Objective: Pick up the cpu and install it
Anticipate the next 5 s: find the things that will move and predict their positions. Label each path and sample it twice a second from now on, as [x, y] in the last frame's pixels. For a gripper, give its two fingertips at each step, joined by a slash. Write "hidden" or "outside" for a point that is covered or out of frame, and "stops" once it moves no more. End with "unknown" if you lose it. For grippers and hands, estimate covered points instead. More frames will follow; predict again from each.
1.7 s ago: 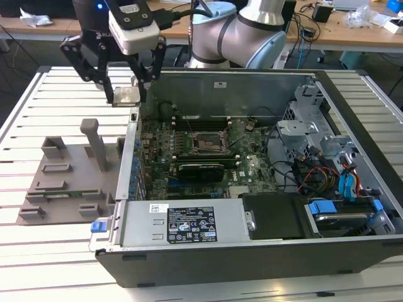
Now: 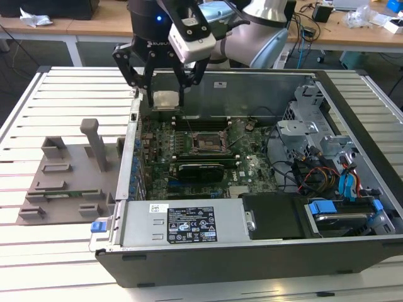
silver square CPU: [166, 100] [173, 102] [179, 104] [184, 105] [189, 106] [193, 106] [196, 107] [199, 109] [202, 111] [205, 114] [207, 117]
gripper: [180, 105]/[154, 106] [186, 106]/[160, 107] [192, 109]/[167, 110] [196, 110]/[172, 111] [200, 110]/[177, 111] [204, 110]/[181, 111] [207, 112]/[184, 112] [210, 113]/[187, 113] [212, 115]/[191, 116] [215, 118]/[194, 119] [219, 122]/[198, 123]

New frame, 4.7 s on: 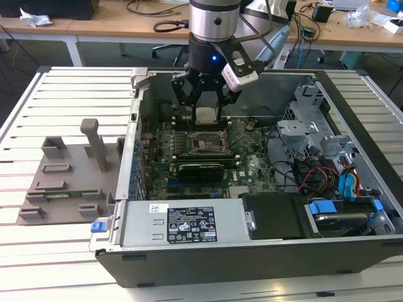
silver square CPU: [206, 115] [207, 118] [209, 120] [210, 123] stops
gripper: [216, 119]/[195, 120] [220, 124]/[200, 125] [221, 127]/[202, 128] stops

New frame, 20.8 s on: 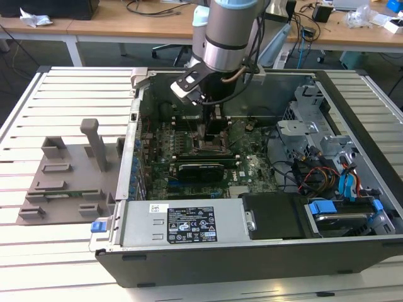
silver square CPU: [207, 131] [208, 135] [208, 138] [208, 139] stops
gripper: [208, 141]/[206, 127] [209, 144]/[207, 131] [209, 146]/[207, 133] [208, 148]/[207, 135] [208, 149]/[207, 136] [208, 150]/[206, 137] [208, 150]/[206, 136] [209, 148]/[206, 133] [209, 145]/[207, 131] [208, 139]/[207, 135] [208, 132]/[208, 132]

